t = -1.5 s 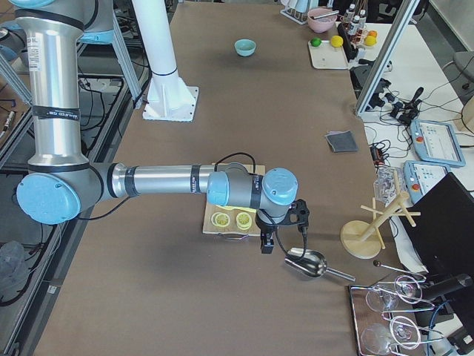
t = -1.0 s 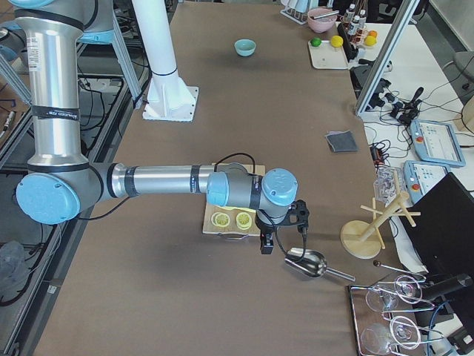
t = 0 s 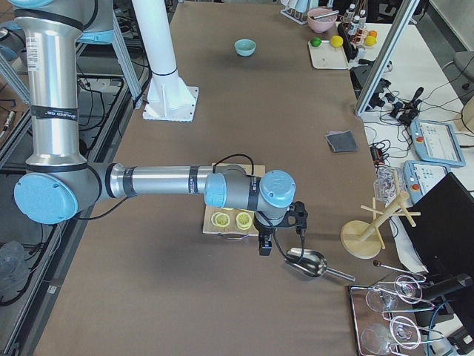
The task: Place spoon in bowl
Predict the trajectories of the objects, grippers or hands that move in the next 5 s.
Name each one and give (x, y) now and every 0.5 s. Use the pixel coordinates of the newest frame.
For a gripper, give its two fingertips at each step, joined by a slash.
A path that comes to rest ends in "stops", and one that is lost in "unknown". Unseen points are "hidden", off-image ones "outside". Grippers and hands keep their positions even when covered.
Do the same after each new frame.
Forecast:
light green bowl: (245, 47) (245, 47) (245, 47) (245, 47) (245, 47) (245, 47) (245, 48) (245, 48) (246, 48) (253, 49) (258, 72)
robot's left gripper: (271, 0)/(271, 6) outside/(273, 6) (277, 1)/(277, 7) (275, 14)/(274, 19) (258, 31)/(257, 34) (247, 39)/(245, 42) (244, 43)/(241, 46) (243, 47)/(242, 48) (243, 47)/(243, 47) (253, 49)/(253, 49) (267, 66)/(267, 66)
robot's right gripper: (261, 222)/(262, 249) (263, 220)/(264, 247) (273, 210)/(274, 236) (273, 205)/(272, 232) (273, 207)/(272, 234) (273, 207)/(272, 233) (273, 207)/(272, 233) (273, 206)/(273, 232) (274, 205)/(273, 231) (274, 201)/(274, 227) (274, 199)/(275, 225)

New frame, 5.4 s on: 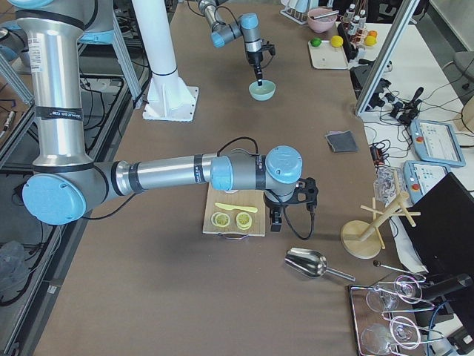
light green bowl: (262, 90) (261, 95) (260, 100) stops
white spoon: (238, 188) (238, 188) (238, 188) (238, 188) (238, 188) (238, 188) (238, 188) (238, 188) (239, 185) (242, 173) (246, 161)
robot's left gripper: (258, 86)/(258, 86) (254, 95)/(254, 95) (254, 92)/(255, 96) (262, 71)/(264, 76) (266, 52)/(266, 58) stops
robot's right gripper: (273, 199)/(274, 225) (273, 198)/(273, 224) (273, 197)/(274, 223) (269, 176)/(271, 200) (257, 164)/(264, 183) (246, 168)/(254, 185) (245, 175)/(252, 192) (245, 175)/(252, 191) (245, 180)/(249, 190) (247, 183)/(248, 186) (253, 165)/(254, 168)

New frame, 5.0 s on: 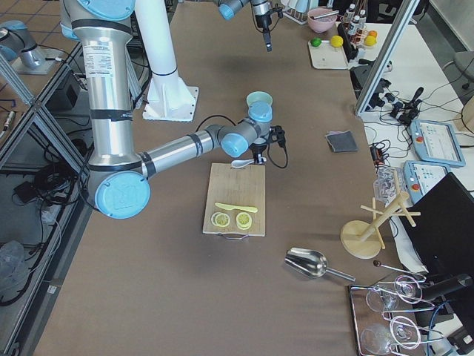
white spoon: (245, 162) (261, 125) (267, 108) (265, 104) (264, 100) (264, 99) (264, 101) stops
robot's left gripper: (267, 50)/(267, 55) (268, 45)/(267, 51) (269, 37)/(266, 43) (272, 31)/(270, 38) (274, 28)/(274, 35) (278, 28)/(277, 35) (278, 28)/(277, 35) (278, 27)/(277, 34) (278, 24)/(277, 30) (273, 21)/(272, 28) (270, 1)/(268, 7)
robot's right gripper: (252, 166)/(253, 169) (273, 122)/(273, 125) (275, 98)/(275, 100) (278, 94)/(278, 96) (278, 95)/(277, 98) (272, 96)/(272, 98) (268, 95)/(268, 99) (275, 87)/(274, 99) (292, 105)/(292, 121) (290, 164)/(296, 184) (267, 215)/(272, 239)

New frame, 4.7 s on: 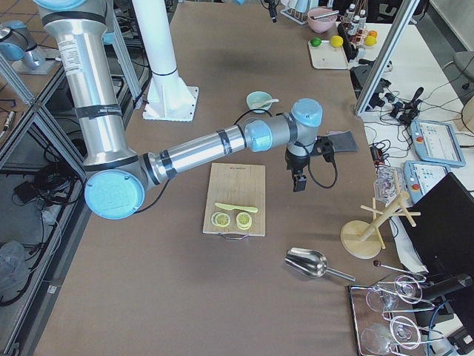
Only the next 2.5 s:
robot's left gripper: (272, 15)/(271, 21) outside outside stops
robot's right gripper: (282, 188)/(289, 210) (257, 225)/(261, 251) (250, 232)/(252, 258) (255, 226)/(257, 253) stops

